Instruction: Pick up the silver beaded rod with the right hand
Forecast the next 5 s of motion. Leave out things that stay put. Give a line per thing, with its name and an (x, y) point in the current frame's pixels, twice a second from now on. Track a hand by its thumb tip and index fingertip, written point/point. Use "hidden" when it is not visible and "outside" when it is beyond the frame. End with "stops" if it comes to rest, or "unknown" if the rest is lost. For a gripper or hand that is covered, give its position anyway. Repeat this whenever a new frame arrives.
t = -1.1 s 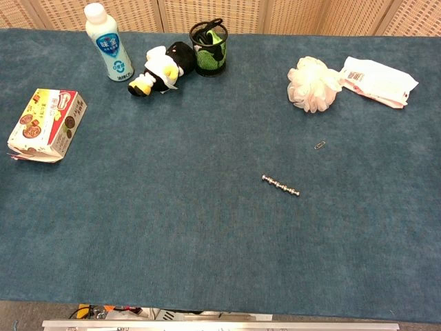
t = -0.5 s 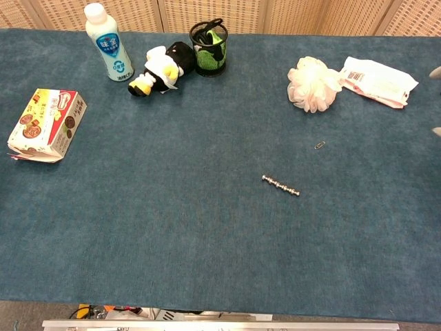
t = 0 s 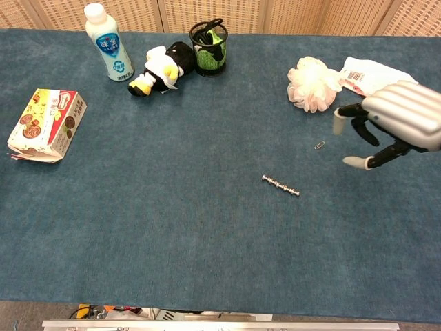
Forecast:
silver beaded rod: (280, 185) (280, 185) (280, 185) (280, 185) (280, 184) (279, 181) (279, 181) (279, 181) (281, 176) (291, 165) (313, 147)
right robot hand: (345, 161)/(338, 132) (294, 179)/(289, 159) (291, 197)/(288, 178) (292, 197)/(290, 180) (291, 191)/(292, 175) (290, 186)/(294, 172) (287, 186)/(292, 176) (285, 187)/(292, 177) (285, 183)/(294, 177) (291, 172)/(302, 168) (312, 150)/(324, 147)

